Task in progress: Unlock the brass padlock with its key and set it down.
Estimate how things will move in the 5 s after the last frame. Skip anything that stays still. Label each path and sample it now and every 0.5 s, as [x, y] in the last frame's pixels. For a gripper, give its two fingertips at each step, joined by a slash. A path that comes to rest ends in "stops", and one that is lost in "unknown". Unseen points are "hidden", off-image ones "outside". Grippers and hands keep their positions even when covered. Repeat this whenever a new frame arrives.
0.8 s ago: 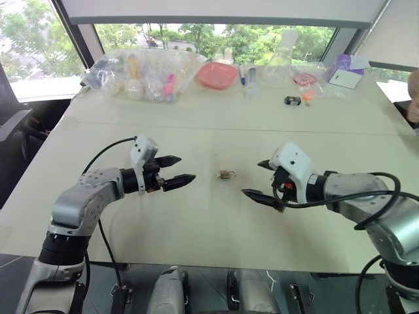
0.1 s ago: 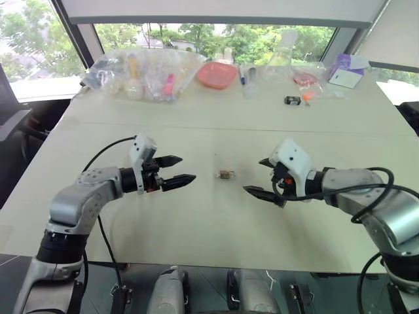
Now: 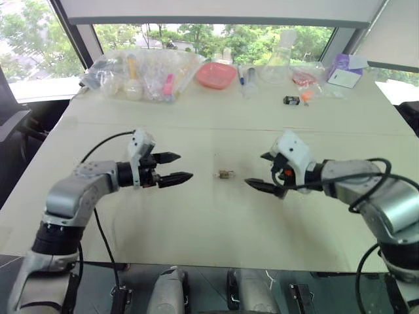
brass padlock with key: [226, 175] [224, 174] [222, 174] [220, 163] [218, 150] [217, 139] hidden hidden hidden hidden [218, 133]
left gripper: [181, 156]/[193, 175] [180, 159]/[190, 179] [178, 161]/[188, 184] [188, 154]/[195, 170] [199, 145]/[203, 153] [209, 137]/[210, 139] [211, 133]/[213, 137] [214, 129]/[215, 135] stops
right gripper: [260, 156]/[244, 180] [240, 160]/[230, 181] [220, 164]/[216, 182] [216, 158]/[214, 167] [214, 145]/[212, 154] [212, 133]/[211, 143] [212, 130]/[211, 141] [212, 127]/[212, 140] [212, 125]/[212, 138] [231, 109]/[219, 133] [250, 97]/[228, 126]

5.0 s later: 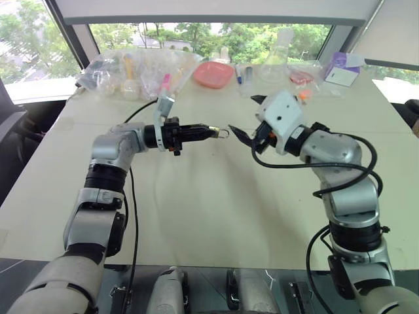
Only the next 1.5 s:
brass padlock with key: [218, 133] [219, 136] [231, 154] [242, 172]
left gripper: [213, 128]/[215, 133] [215, 131]/[217, 136] [230, 149]/[230, 153] [244, 167]/[243, 170]
right gripper: [250, 97]/[228, 126] [244, 109]/[225, 135] [253, 133]/[236, 159] [261, 156]/[247, 183]

